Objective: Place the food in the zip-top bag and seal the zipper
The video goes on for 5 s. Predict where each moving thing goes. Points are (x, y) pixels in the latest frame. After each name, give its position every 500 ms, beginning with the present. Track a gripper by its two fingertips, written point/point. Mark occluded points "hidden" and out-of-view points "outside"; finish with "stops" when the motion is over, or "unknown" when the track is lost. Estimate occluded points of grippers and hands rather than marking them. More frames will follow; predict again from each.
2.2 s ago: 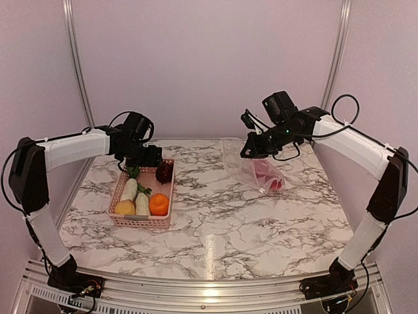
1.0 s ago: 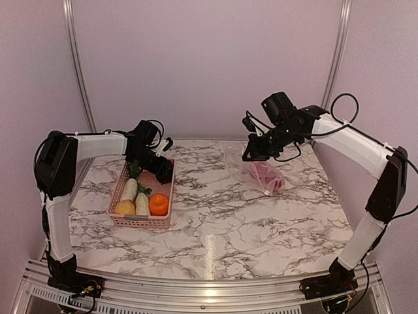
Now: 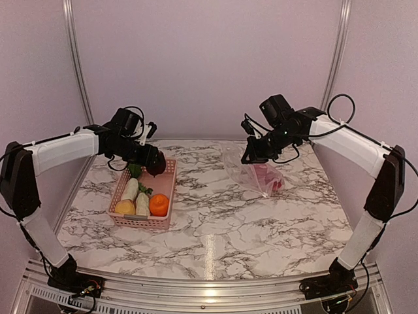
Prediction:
clear zip-top bag: (251, 170) (249, 165) (246, 164) (243, 165) (241, 165) (236, 164) (234, 162) (253, 145) (265, 148) (254, 163) (247, 168)
dark red fruit: (155, 164) (193, 129) (222, 112) (229, 122) (227, 139) (234, 164) (237, 181) (252, 169) (271, 170) (264, 182) (258, 183)
robot's left gripper: (149, 160)/(161, 162) (181, 128)/(193, 128) (216, 109)/(226, 109) (219, 127)/(231, 126) (214, 133)/(227, 131) (214, 134)/(238, 131) (209, 115)/(234, 113) (165, 127)/(191, 123) (145, 154)/(172, 156) (131, 172)/(158, 177) (126, 182)/(150, 188)
robot's right gripper: (242, 162)/(242, 162) (241, 155)/(241, 155) (239, 150)/(239, 150) (237, 141)/(237, 141) (238, 140)/(238, 140) (237, 133)/(237, 133) (238, 131)/(238, 131) (266, 111)/(266, 111) (270, 129)/(270, 129) (241, 150)/(241, 150) (232, 157)/(232, 157)

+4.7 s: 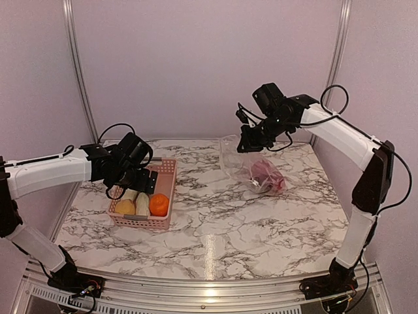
clear zip-top bag: (250, 166) (246, 170) (245, 169) (245, 169) (245, 169) (245, 169) (245, 169) (244, 168) (240, 166) (237, 166) (234, 166)
dark red fruit: (260, 183) (257, 184) (255, 183) (254, 183) (254, 183) (254, 183) (254, 183) (254, 183) (248, 184) (242, 184) (236, 183)
yellow lemon: (125, 209) (125, 209) (125, 209) (125, 209) (124, 209) (124, 208) (130, 199) (154, 174) (187, 150) (198, 146) (210, 142)
robot's left gripper: (128, 178)/(154, 184) (124, 185)/(147, 191) (121, 192)/(139, 200) (120, 195)/(138, 203) (118, 200)/(135, 208) (118, 202)/(134, 209) (125, 191)/(139, 196) (146, 161)/(161, 164) (182, 134)/(195, 133) (205, 112)/(215, 110) (205, 124)/(218, 121)
robot's right gripper: (238, 151)/(238, 151) (231, 158)/(231, 158) (232, 154)/(232, 154) (233, 154)/(233, 154) (233, 155)/(233, 155) (232, 155)/(232, 155) (232, 155)/(232, 155) (233, 153)/(233, 153) (234, 145)/(234, 145) (232, 135)/(232, 135) (231, 131)/(231, 131)

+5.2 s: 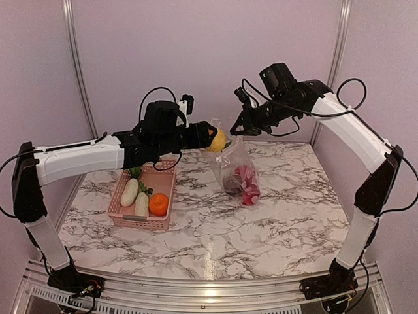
clear zip-top bag: (233, 166) (226, 168) (225, 164) (225, 168) (230, 163) (238, 152) (250, 155) (241, 166) (233, 170) stops
dark red fruit: (233, 183) (224, 189) (223, 187) (222, 188) (221, 184) (221, 175) (245, 178) (246, 185) (242, 187) stops
yellow lemon: (215, 140) (231, 181) (235, 178) (235, 181) (237, 179) (240, 173) (261, 172) (257, 173) (252, 175) stops
robot's left gripper: (199, 133)/(216, 131) (203, 118)/(227, 116) (189, 130)/(208, 130) (202, 149)/(206, 148) (209, 148)/(209, 148) (230, 130)/(230, 130) (230, 132)/(249, 127) (169, 139)/(195, 137) (120, 144)/(148, 143) (125, 174)/(142, 174) (131, 189)/(145, 189)
robot's right gripper: (231, 133)/(231, 133) (229, 135)/(229, 135) (228, 133)/(228, 133) (224, 137)/(226, 138) (233, 144)/(233, 144) (254, 129)/(254, 129) (268, 108)/(268, 108) (228, 149)/(228, 149) (219, 152)/(219, 152) stops

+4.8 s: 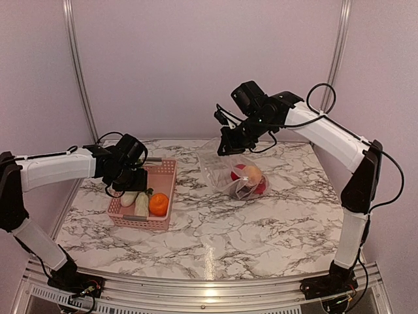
clear zip-top bag: (232, 171) (232, 171) (233, 172) (233, 172) (233, 172) (231, 173) (223, 173) (216, 172) stops
dark red fruit: (241, 188) (241, 188) (241, 188) (241, 188) (241, 188) (238, 189) (228, 191) (218, 192) (214, 193) stops
yellow lemon: (251, 175) (251, 176) (252, 176) (253, 176) (252, 176) (249, 176) (241, 178) (233, 180) (230, 183) stops
white radish with green leaves: (142, 202) (142, 202) (142, 203) (142, 202) (146, 181) (159, 137) (183, 118) (202, 123) (202, 140) (207, 164) (212, 184)
robot's left gripper: (130, 185)/(146, 185) (132, 193)/(144, 192) (137, 196)/(148, 196) (139, 196)/(148, 196) (141, 174)/(149, 173) (151, 121)/(158, 118) (182, 98)/(188, 96) (196, 108)/(204, 108) (196, 124)/(205, 125) (193, 122)/(215, 122) (179, 111)/(199, 110)
robot's right gripper: (219, 154)/(219, 154) (219, 154)/(219, 154) (222, 157)/(222, 157) (222, 157)/(222, 157) (223, 156)/(223, 156) (220, 155)/(220, 155) (215, 149)/(215, 149) (213, 145)/(213, 145) (216, 142)/(216, 142) stops

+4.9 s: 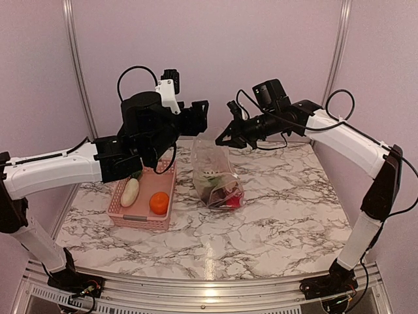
clear zip-top bag: (216, 172) (215, 170) (215, 173) (214, 174) (214, 175) (214, 174) (229, 166) (247, 161) (248, 166) (240, 169) (240, 169)
dark red fruit: (214, 195) (214, 195) (215, 197) (215, 198) (215, 198) (214, 197) (226, 192) (244, 187) (255, 189) (248, 192) (247, 192)
yellow lemon: (229, 183) (228, 182) (226, 180) (225, 179) (225, 179) (225, 179) (240, 176) (258, 173) (261, 174) (255, 177) (254, 177)
white radish with green leaves: (212, 184) (211, 185) (210, 186) (209, 186) (209, 186) (211, 186) (225, 177) (242, 171) (244, 179) (235, 183) (235, 183)
robot's left gripper: (184, 105)/(207, 104) (180, 147)/(190, 146) (194, 158)/(195, 158) (188, 160)/(197, 160) (183, 164)/(192, 163) (191, 166)/(191, 166) (196, 154)/(198, 153) (182, 130)/(209, 127) (147, 140)/(175, 134) (140, 166)/(167, 163) (135, 167)/(158, 168)
robot's right gripper: (217, 142)/(217, 142) (215, 141)/(215, 141) (212, 145)/(212, 145) (210, 150)/(210, 150) (210, 150)/(210, 150) (209, 158)/(214, 159) (231, 139)/(231, 139) (265, 125)/(265, 125) (248, 148)/(248, 148) (237, 151)/(237, 151) (236, 153)/(236, 153)

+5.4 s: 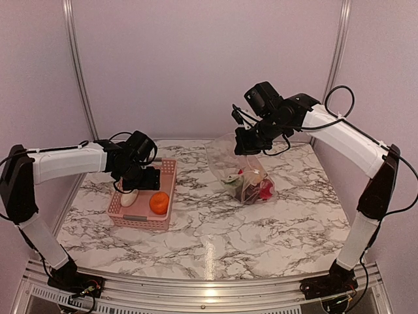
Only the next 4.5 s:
white radish with green leaves: (234, 183) (234, 183) (234, 184) (234, 184) (233, 184) (232, 184) (231, 184) (229, 183) (228, 182) (226, 181)
orange: (159, 203) (159, 203) (158, 203) (156, 199) (156, 189) (170, 153) (196, 141) (207, 152) (210, 146) (210, 148)
robot's left gripper: (139, 186)/(159, 186) (145, 197)/(167, 196) (145, 201)/(168, 200) (146, 202)/(167, 201) (145, 192)/(165, 190) (158, 155)/(176, 149) (192, 139)/(206, 132) (199, 155)/(215, 149) (203, 150)/(219, 141) (203, 149)/(218, 140)
robot's right gripper: (236, 153)/(236, 153) (235, 153)/(235, 153) (234, 154)/(234, 154) (233, 155)/(233, 155) (232, 153)/(232, 153) (230, 153)/(230, 153) (228, 154)/(228, 154) (226, 153)/(226, 153) stops

